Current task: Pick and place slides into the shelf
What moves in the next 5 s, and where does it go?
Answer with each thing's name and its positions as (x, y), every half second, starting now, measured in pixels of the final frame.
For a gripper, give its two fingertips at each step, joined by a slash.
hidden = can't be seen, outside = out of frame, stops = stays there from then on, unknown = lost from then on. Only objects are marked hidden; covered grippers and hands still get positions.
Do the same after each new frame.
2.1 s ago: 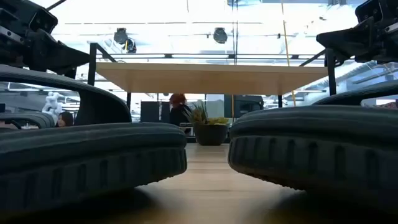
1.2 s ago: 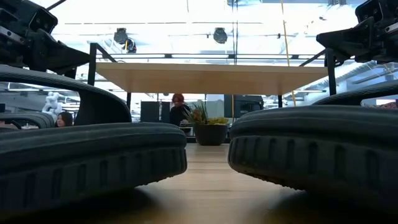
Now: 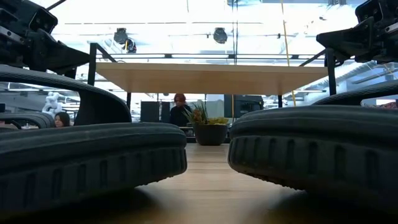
robot's left gripper: (90, 59)/(88, 58) (90, 59)/(88, 58) (90, 59)/(88, 58) (90, 59)/(88, 58) (90, 45)/(89, 44) (98, 19)/(97, 18) (70, 18)/(70, 17) (23, 47)/(22, 46) (17, 58)/(16, 56) (32, 77)/(32, 61) (35, 107)/(41, 98)

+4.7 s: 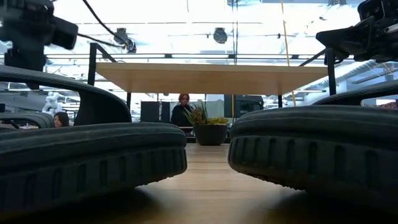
black slide sandal: (20, 132) (20, 132) (20, 132) (21, 131) (19, 123) (27, 89) (58, 39) (103, 2) (126, 1) (144, 8) (157, 23)
robot's left gripper: (36, 92)/(40, 76) (32, 110)/(34, 101) (20, 116)/(20, 106) (8, 137)/(6, 119) (6, 124)/(6, 123) (31, 80)/(30, 79) (58, 31)/(57, 31) outside outside outside (156, 7)/(156, 7)

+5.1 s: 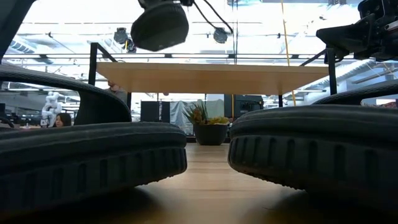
black slide sandal: (160, 27) (162, 37) (143, 50) (141, 49) (141, 49) (142, 48) (143, 49) (143, 51) stops
wooden shelf with black frame: (212, 86) (212, 86) (205, 85) (204, 84) (203, 84) (204, 84) stops
robot's left gripper: (159, 14)/(159, 14) (161, 22)/(161, 22) (146, 47)/(146, 47) (145, 58)/(145, 58) (146, 61)/(146, 61) (153, 69)/(148, 61) (155, 71)/(147, 49) (155, 69)/(145, 42) (155, 58)/(148, 30) (164, 54)/(157, 36) (143, 41)/(142, 39)

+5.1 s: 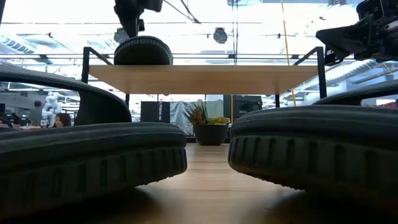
black slide sandal: (144, 52) (144, 52) (144, 52) (143, 51) (154, 53) stops
wooden shelf with black frame: (204, 87) (204, 87) (204, 87) (204, 87) (215, 88) stops
robot's left gripper: (134, 47)/(134, 46) (118, 59)/(118, 59) (127, 64)/(127, 64) (130, 72)/(130, 72) (141, 72)/(141, 72) (135, 57)/(135, 57) (157, 35)/(157, 35) outside outside (118, 34)/(118, 34) (118, 40)/(117, 40)
robot's right gripper: (321, 52)/(321, 52) (321, 52)/(321, 52) (321, 50)/(321, 50) (321, 50)/(321, 50) (321, 51)/(321, 51) (321, 51)/(321, 51) (321, 50)/(321, 50) (321, 51)/(321, 51) (321, 43)/(321, 43) (326, 22)/(326, 22) (348, 21)/(346, 23)

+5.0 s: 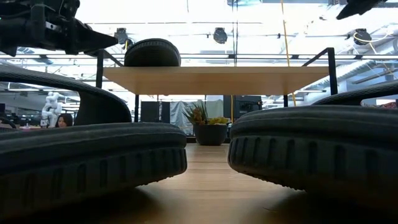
black slide sandal: hidden hidden hidden hidden hidden hidden hidden hidden (362, 11) (322, 7) (272, 14)
robot's right gripper: (344, 22)/(342, 23) (367, 50)/(351, 60) outside/(380, 97) outside/(395, 124) outside outside outside outside (386, 9)/(386, 9) outside (277, 6)/(277, 7)

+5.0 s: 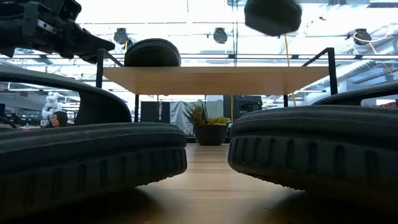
black slide sandal: (152, 54) (154, 53) (159, 52) stops
black slide sandal: (272, 14) (263, 43) (267, 54) (270, 55) stops
wooden shelf with black frame: (216, 88) (219, 88) (226, 86) stops
robot's left gripper: (114, 46)/(114, 46) (114, 47)/(113, 47) (113, 51)/(112, 51) (111, 52)/(111, 52) (111, 52)/(110, 52) (111, 52)/(110, 52) (111, 52)/(111, 52) (108, 48)/(108, 48) (98, 34)/(98, 34) (72, 9)/(71, 9) outside
robot's right gripper: (277, 6)/(277, 7) (261, 40)/(261, 40) (269, 63)/(269, 65) (269, 61)/(263, 74) (264, 55)/(257, 67) (258, 30)/(253, 35) (253, 23)/(253, 23) (248, 18)/(248, 18) outside outside outside

